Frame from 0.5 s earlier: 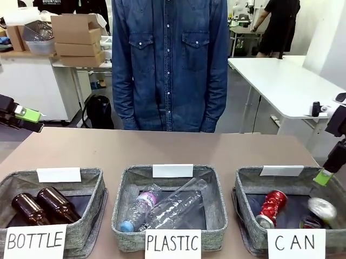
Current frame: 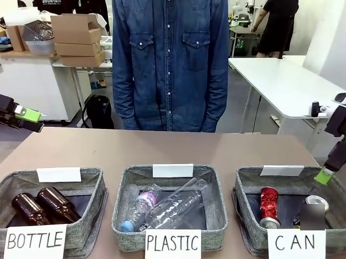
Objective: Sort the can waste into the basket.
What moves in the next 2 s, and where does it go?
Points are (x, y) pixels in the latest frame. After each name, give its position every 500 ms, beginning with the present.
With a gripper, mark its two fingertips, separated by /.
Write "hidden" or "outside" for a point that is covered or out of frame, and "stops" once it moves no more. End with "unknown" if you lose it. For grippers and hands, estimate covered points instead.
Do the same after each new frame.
robot's right gripper: (328, 175)/(322, 182) (307, 158)/(303, 148) (295, 140)/(298, 113) (297, 144)/(297, 121) (297, 144)/(297, 121)

